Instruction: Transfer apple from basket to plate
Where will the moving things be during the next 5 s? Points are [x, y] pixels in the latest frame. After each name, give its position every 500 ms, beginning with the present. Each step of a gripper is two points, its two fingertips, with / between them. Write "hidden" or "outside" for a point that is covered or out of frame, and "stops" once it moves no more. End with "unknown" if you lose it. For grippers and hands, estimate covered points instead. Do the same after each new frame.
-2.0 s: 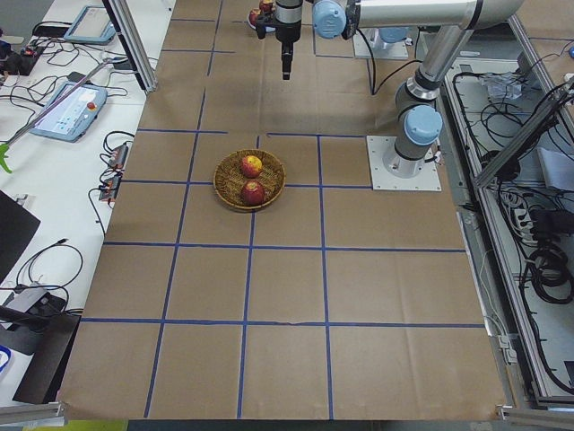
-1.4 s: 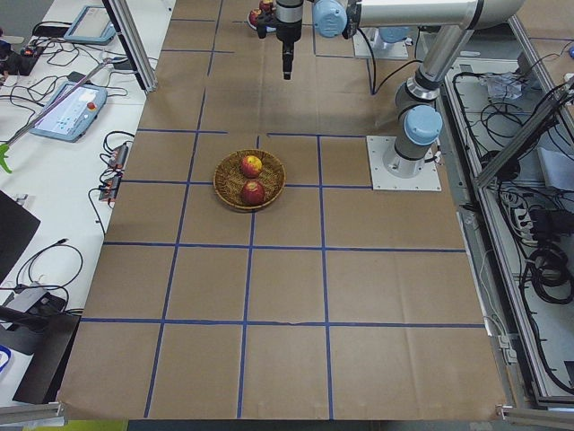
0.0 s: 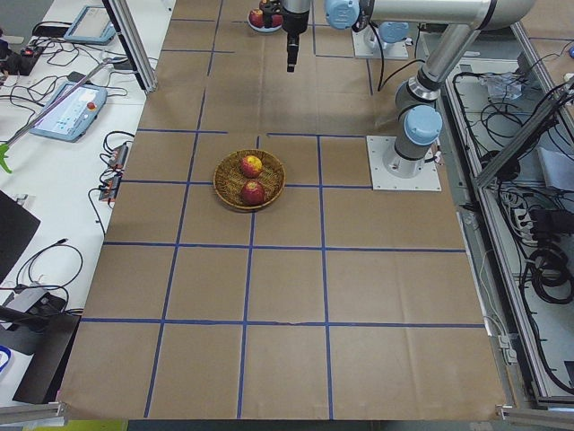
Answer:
red-yellow apple: [251, 166] [251, 166] [251, 166] [251, 166] [251, 166] [251, 166] [251, 166] [251, 165] [250, 165] [247, 140] [247, 112]
robot's left gripper: [290, 72]/[291, 55] [286, 74]/[286, 56] [277, 91]/[278, 74] [267, 123]/[271, 105] [257, 148]/[262, 129] [248, 162]/[254, 144] [247, 171]/[254, 153] [250, 176]/[257, 157] [249, 177]/[255, 161] [244, 159]/[247, 147] [246, 109]/[248, 98]

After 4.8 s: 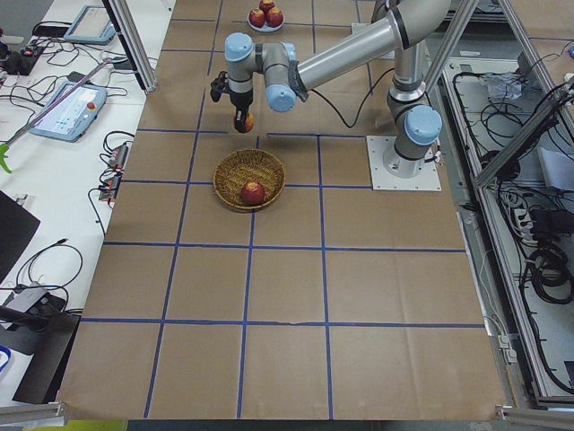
red-yellow apple: [244, 122] [251, 103] [257, 83] stops
robot's left gripper: [243, 133]/[245, 122] [252, 95]/[253, 86] [258, 92]/[259, 83] [257, 93]/[258, 84] [257, 93]/[258, 83] [257, 93]/[258, 81] [255, 78]/[256, 63] [266, 61]/[269, 44] [278, 72]/[281, 53] [280, 75]/[283, 56] [280, 76]/[283, 57]
robot's right gripper: outside outside outside outside outside outside outside outside outside [261, 24]/[265, 12] [256, 56]/[260, 43]

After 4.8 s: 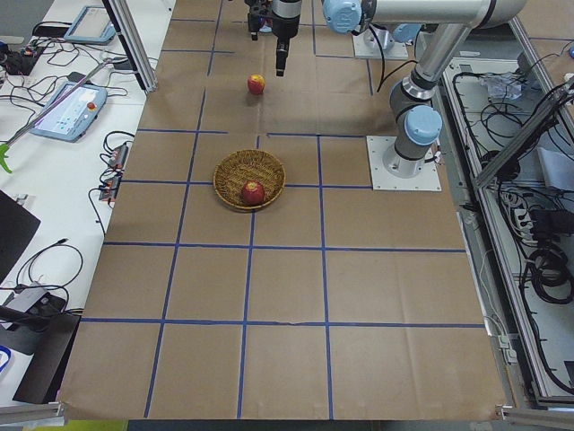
red-yellow apple: [257, 84] [257, 84] [257, 84] [256, 84] [256, 83] [249, 67] [250, 28] [253, 3] [255, 10] [257, 17] [257, 17]
robot's right gripper: [257, 41]/[261, 29] [255, 69]/[258, 55] [252, 82]/[254, 68] [254, 88]/[255, 74] [253, 86]/[255, 76] [246, 72]/[248, 64] [246, 25]/[247, 17] outside outside [265, 0]/outside [264, 4]/outside

